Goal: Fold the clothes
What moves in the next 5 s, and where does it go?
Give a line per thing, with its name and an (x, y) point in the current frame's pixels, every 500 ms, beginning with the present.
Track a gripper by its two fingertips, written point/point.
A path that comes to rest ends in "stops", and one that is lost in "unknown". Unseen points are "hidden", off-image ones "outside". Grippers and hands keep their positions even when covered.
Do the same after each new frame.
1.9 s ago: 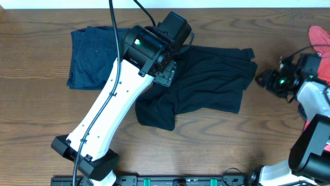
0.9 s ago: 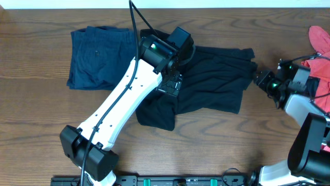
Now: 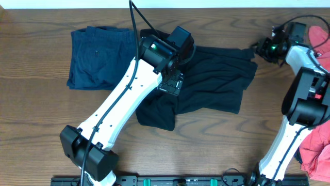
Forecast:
black shirt: (195, 79) (195, 79) (230, 64) (238, 62) (238, 62) (238, 62) (237, 62) (234, 62) (230, 62) (228, 63) (226, 63)
robot's left gripper: (147, 79)/(171, 88) (147, 79)/(171, 88) (147, 78)/(171, 88) (147, 76)/(173, 86) (130, 79)/(157, 87) (128, 76)/(155, 85) (127, 75)/(154, 85) (112, 74)/(141, 81) (122, 76)/(149, 82) (160, 96)/(181, 98) (170, 98)/(181, 98)
robot's right gripper: (251, 46)/(258, 51) (246, 49)/(246, 49) (304, 2)/(304, 2) (282, 21)/(288, 28) (221, 32)/(235, 34) (231, 41)/(244, 44) (223, 43)/(223, 43) (165, 38)/(173, 36) (186, 35)/(203, 32) (254, 30)/(276, 36) (254, 35)/(276, 41)

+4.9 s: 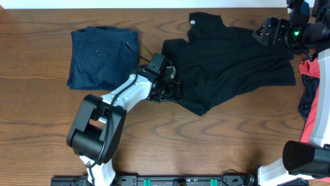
black shirt: (228, 63) (216, 67) (203, 72) (197, 73) (199, 73) (199, 73) (198, 74) (197, 75) (197, 78) (198, 96) (209, 72)
robot's left gripper: (169, 97)/(182, 97) (164, 109)/(165, 109) (123, 100)/(124, 100) (123, 99)/(123, 99) (123, 98)/(123, 98) (123, 97)/(124, 96) (122, 101)/(123, 101) (125, 100)/(125, 100) (112, 76)/(113, 76) (57, 82)/(59, 82) outside
robot's right gripper: (254, 34)/(276, 40) (256, 37)/(278, 43) (246, 71)/(265, 80) (240, 114)/(255, 123) (235, 111)/(248, 119) (241, 118)/(241, 118) (285, 94)/(285, 94) (285, 95)/(285, 95) (290, 74)/(290, 74) outside outside

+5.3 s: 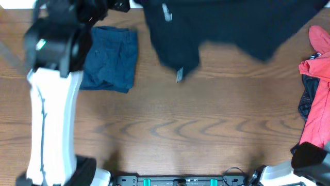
black shirt: (224, 21) (210, 34) (202, 58) (202, 64) (202, 66) (202, 66) (202, 66) (202, 66) (202, 66) (204, 66) (206, 65)
robot's left gripper: outside (136, 45)/(137, 45) (135, 84)/(138, 85) (129, 86)/(143, 88) (133, 76)/(146, 78) (121, 59)/(142, 66) (120, 63)/(142, 70) (124, 63)/(146, 69) (124, 64)/(146, 70) (124, 66)/(145, 72) (123, 75)/(145, 80)
robot's right gripper: outside (296, 39)/(296, 39) (268, 95)/(271, 96) (273, 85)/(287, 92) (269, 60)/(277, 65) (263, 58)/(263, 58) (286, 59)/(286, 59) (267, 42)/(277, 47) (263, 50)/(263, 50) (280, 53)/(280, 53) (281, 47)/(288, 51)

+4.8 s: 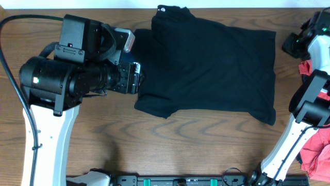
black shirt: (206, 65) (206, 65) (208, 64) (217, 63) (221, 63) (221, 63) (220, 63) (211, 68) stops
robot's left gripper: (123, 71)/(145, 77) (124, 76)/(145, 81) (124, 75)/(145, 80) (124, 74)/(145, 79) (131, 85)/(151, 89) (143, 99)/(160, 98) (162, 110)/(166, 110) (143, 108)/(144, 108) (142, 108)/(143, 107) (142, 109)/(143, 109) (141, 112)/(142, 112)
robot's right gripper: (286, 48)/(289, 50) (275, 55)/(281, 59) (272, 57)/(272, 57) (294, 46)/(298, 49) (288, 45)/(298, 54) (299, 38)/(312, 50) (271, 52)/(284, 62) (263, 82)/(278, 92) (282, 79)/(290, 85) (279, 76)/(282, 78) (295, 68)/(295, 68)

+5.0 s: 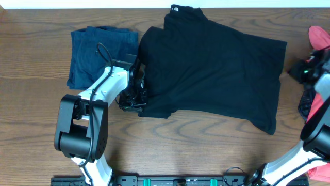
black shirt: (210, 69) (210, 69) (210, 68) (211, 68) (211, 68) (211, 68) (211, 67) (211, 77) (214, 83) (217, 76) (218, 80)
robot's left gripper: (141, 112)/(142, 112) (141, 111)/(143, 111) (140, 111)/(143, 111) (140, 111)/(143, 111) (139, 112)/(143, 112) (139, 111)/(144, 110) (140, 109)/(141, 109) (135, 107)/(135, 107) (136, 95)/(137, 95) (135, 65)/(136, 65) (100, 78)/(101, 78)
robot's right gripper: (294, 69)/(294, 69) (273, 76)/(280, 82) (282, 72)/(282, 72) (280, 73)/(288, 82) (280, 106)/(291, 118) (270, 120)/(277, 131) (284, 120)/(284, 120) (309, 108)/(309, 108) (316, 88)/(316, 88) (326, 59)/(326, 59) outside

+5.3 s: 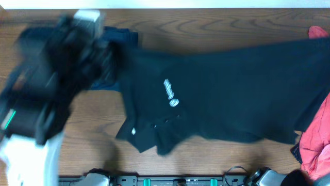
black shirt: (217, 96) (227, 28) (211, 33) (211, 51) (211, 54) (211, 52) (211, 53) (210, 53) (210, 53) (210, 53) (216, 64)
robot's left gripper: (112, 44)/(113, 45) outside (135, 56)/(136, 56) (138, 88)/(139, 88) (150, 82)/(151, 82) (148, 67)/(149, 67) (146, 64)/(148, 64) (126, 70)/(146, 76) (138, 86)/(157, 89) (151, 83)/(152, 83) (144, 92)/(148, 92)
robot's right gripper: outside outside (316, 34)/(316, 34) (298, 79)/(298, 79) (304, 74)/(304, 74) (304, 64)/(304, 64) (296, 58)/(297, 59) (288, 60)/(303, 71) (275, 75)/(284, 82) (274, 81)/(274, 81) (295, 96)/(298, 99)

